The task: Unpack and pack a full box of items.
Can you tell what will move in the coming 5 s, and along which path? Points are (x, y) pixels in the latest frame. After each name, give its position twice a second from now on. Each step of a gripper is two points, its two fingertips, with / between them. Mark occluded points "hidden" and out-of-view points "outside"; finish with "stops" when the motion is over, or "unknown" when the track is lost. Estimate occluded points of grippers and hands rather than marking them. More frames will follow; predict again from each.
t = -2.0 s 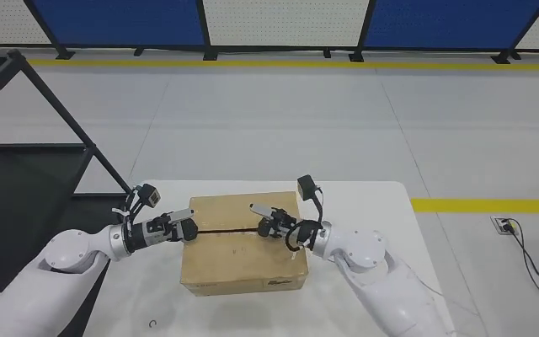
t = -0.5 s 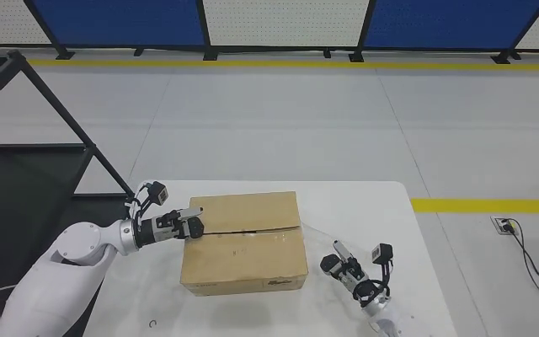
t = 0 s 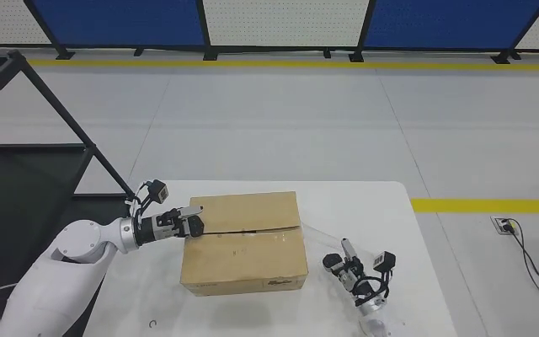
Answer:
clear packing tape strip: (336, 240) (340, 230) (340, 215) (336, 198) (333, 192) (330, 189) (328, 185) (334, 181) (327, 179) (306, 184) (281, 197)
robot's left gripper: (201, 226)/(200, 206) (200, 225)/(199, 205) (201, 225)/(200, 205) (201, 224)/(199, 204) (201, 226)/(198, 205) (202, 227)/(198, 207) (201, 227)/(196, 207) (200, 226)/(195, 207) (199, 226)/(194, 207) (199, 226)/(194, 207) (193, 225)/(185, 205)
robot's right gripper: (345, 239)/(327, 257) (357, 224)/(336, 235) (356, 207)/(339, 214) (337, 194)/(333, 202) (330, 186)/(332, 195) (313, 197)/(324, 196) (317, 187)/(330, 187) (338, 167)/(345, 173) (331, 167)/(338, 171) (296, 188)/(312, 184) (255, 204)/(280, 194)

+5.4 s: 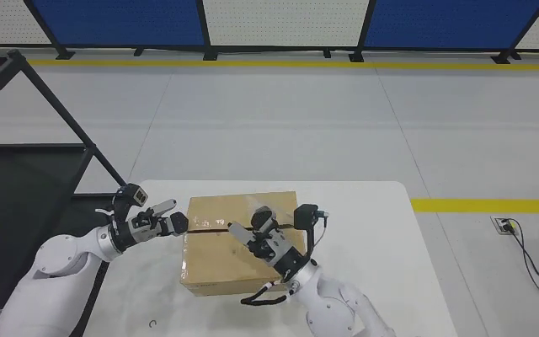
clear packing tape strip: (260, 207) (247, 218) (238, 222) (242, 227) (244, 229) (243, 229) stops
robot's left gripper: (187, 221)/(172, 201) (177, 224)/(157, 203) (175, 226)/(153, 206) (177, 227)/(155, 207) (175, 223)/(151, 205) (182, 225)/(161, 207) (181, 224)/(161, 204) (178, 222)/(156, 202) (174, 222)/(150, 202) (167, 224)/(140, 204) (168, 225)/(141, 205)
robot's right gripper: (230, 226)/(260, 211) (201, 237)/(238, 220) (179, 266)/(217, 239) (178, 281)/(211, 244) (262, 245)/(285, 243) (259, 263)/(282, 263) (245, 249)/(273, 261) (236, 244)/(267, 260) (220, 238)/(249, 253) (200, 232)/(228, 242) (219, 235)/(247, 248)

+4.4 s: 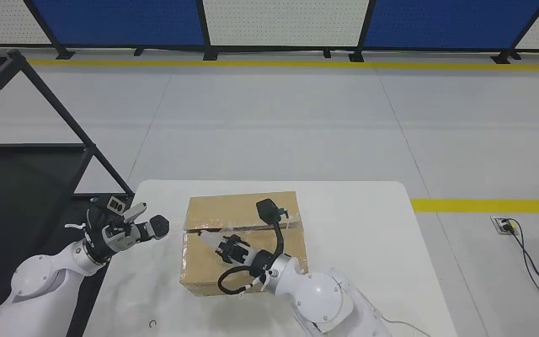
robot's left gripper: (168, 223)/(142, 204) (168, 225)/(141, 205) (165, 225)/(136, 206) (160, 228)/(130, 209) (154, 224)/(122, 207) (163, 218)/(134, 201) (175, 210)/(146, 191) (188, 219)/(169, 201) (198, 223)/(189, 201) stops
robot's right gripper: (201, 234)/(230, 245) (219, 232)/(247, 246) (202, 242)/(232, 250) (186, 231)/(214, 240) (182, 208)/(203, 219) (254, 203)/(266, 214) (263, 209)/(274, 227) (261, 205)/(270, 224) (243, 190)/(255, 214) (238, 195)/(255, 221) (242, 200)/(261, 225)

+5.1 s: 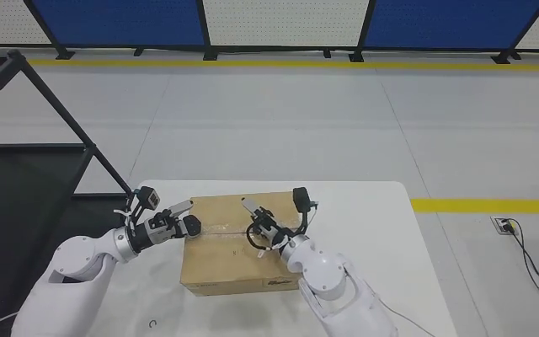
robot's left gripper: (199, 224)/(190, 201) (197, 224)/(187, 200) (197, 223)/(186, 200) (196, 223)/(185, 199) (190, 224)/(176, 200) (179, 224)/(160, 201) (166, 224)/(143, 203) (138, 214)/(100, 200) (119, 211)/(70, 204) (128, 210)/(81, 202) (135, 207)/(92, 197)
robot's right gripper: (243, 198)/(262, 224) (270, 192)/(284, 221) (306, 185)/(309, 216) (247, 202)/(261, 229) (227, 209)/(241, 238) (205, 205)/(221, 234) (190, 203)/(207, 233) (180, 200)/(197, 231) (174, 202)/(193, 232) (187, 195)/(203, 224) (225, 194)/(236, 225)

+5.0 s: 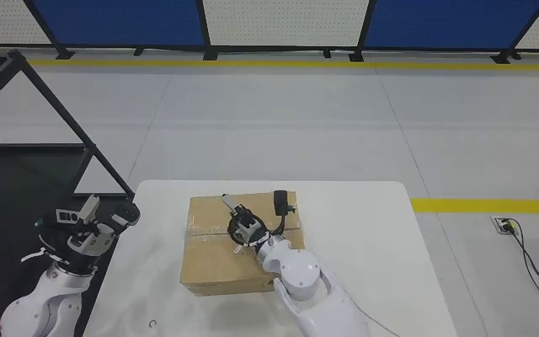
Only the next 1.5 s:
robot's left gripper: (135, 207)/(92, 197) (146, 204)/(106, 193) (149, 200)/(110, 188) (153, 197)/(114, 183)
robot's right gripper: (225, 194)/(236, 225) (286, 186)/(286, 218) (353, 178)/(337, 209) (382, 177)/(358, 206)

